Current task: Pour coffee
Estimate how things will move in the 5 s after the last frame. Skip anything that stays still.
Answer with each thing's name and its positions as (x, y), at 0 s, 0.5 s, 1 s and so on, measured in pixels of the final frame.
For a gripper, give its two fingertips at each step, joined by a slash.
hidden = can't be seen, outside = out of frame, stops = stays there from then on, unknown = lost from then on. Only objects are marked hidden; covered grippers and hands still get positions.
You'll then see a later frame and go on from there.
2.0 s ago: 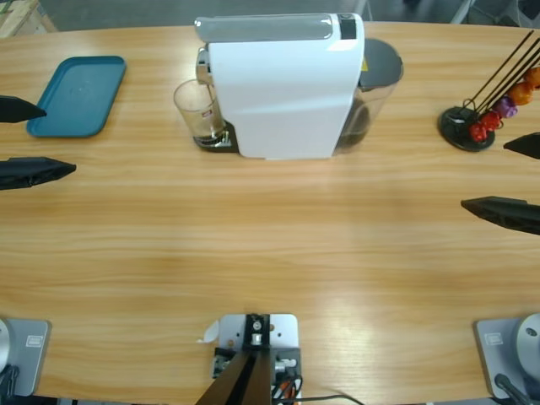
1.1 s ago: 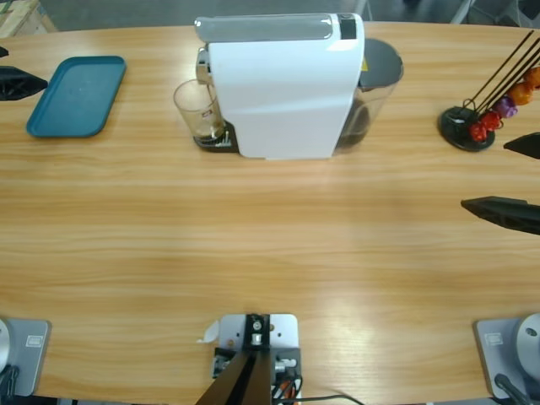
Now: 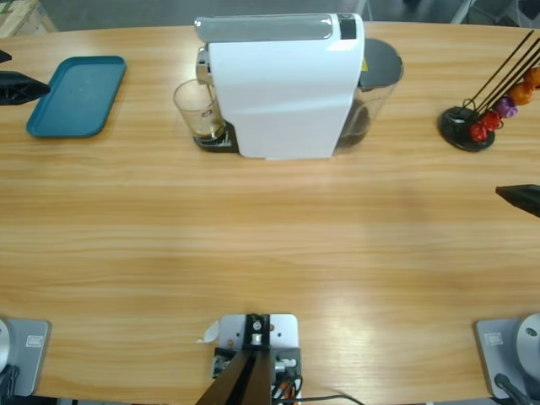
robot's left gripper: outside/(9, 82) outside/(13, 90) outside/(14, 92) outside/(20, 103) outside/(29, 116) (4, 79)/(33, 119) (8, 83)/(36, 124) (57, 75)/(79, 127) (120, 87)/(134, 136) (144, 66)/(159, 111) (166, 73)/(179, 117)
robot's right gripper: (529, 197)/outside (524, 197)/outside (523, 197)/outside (515, 198)/outside (514, 198)/outside (514, 198)/outside (511, 199)/outside (494, 181)/outside (440, 190)/(483, 137) (414, 193)/(453, 144) (407, 197)/(445, 148)

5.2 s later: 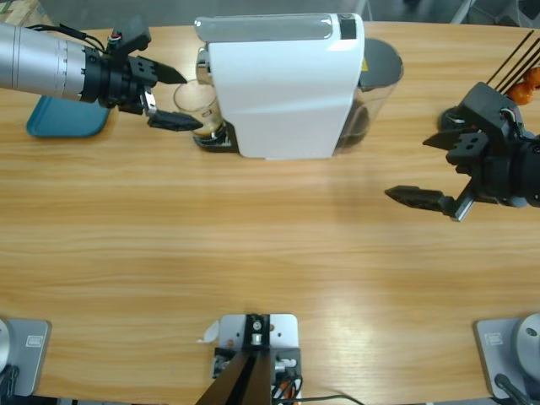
clear glass cup: (200, 111) (200, 111) (200, 111) (200, 111) (200, 111) (200, 111) (200, 111) (201, 111) (199, 109) (191, 103) (183, 97)
robot's left gripper: (169, 73)/(182, 118) (175, 73)/(188, 117) (176, 70)/(189, 115) (164, 54)/(180, 98) (169, 61)/(184, 104) (176, 64)/(190, 107) (182, 73)/(195, 114) (186, 83)/(196, 110) (189, 93)/(190, 95) (189, 94)/(189, 94) (171, 81)/(171, 81)
robot's right gripper: (405, 195)/(443, 146) (399, 197)/(436, 149) (398, 196)/(434, 149) (397, 197)/(434, 150) (392, 200)/(427, 154) (388, 200)/(423, 154) (386, 201)/(421, 156) (384, 201)/(418, 155) stops

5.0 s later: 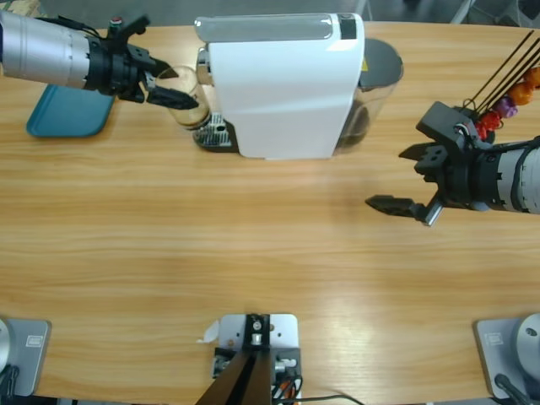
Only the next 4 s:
clear glass cup: (183, 97) (108, 71) (63, 75) (69, 81) stops
robot's left gripper: (171, 81)/(171, 81) (91, 55)/(91, 55) (46, 59)/(46, 59) (39, 67)/(73, 73) (14, 55)/(54, 61) outside/(3, 109) outside outside outside
robot's right gripper: (383, 203)/(417, 158) (382, 202)/(416, 157) (382, 201)/(416, 156) (381, 202)/(415, 156) (384, 200)/(419, 154) (420, 210)/(458, 159) (441, 221)/(481, 165) (461, 205)/(508, 149) (503, 185)/outside

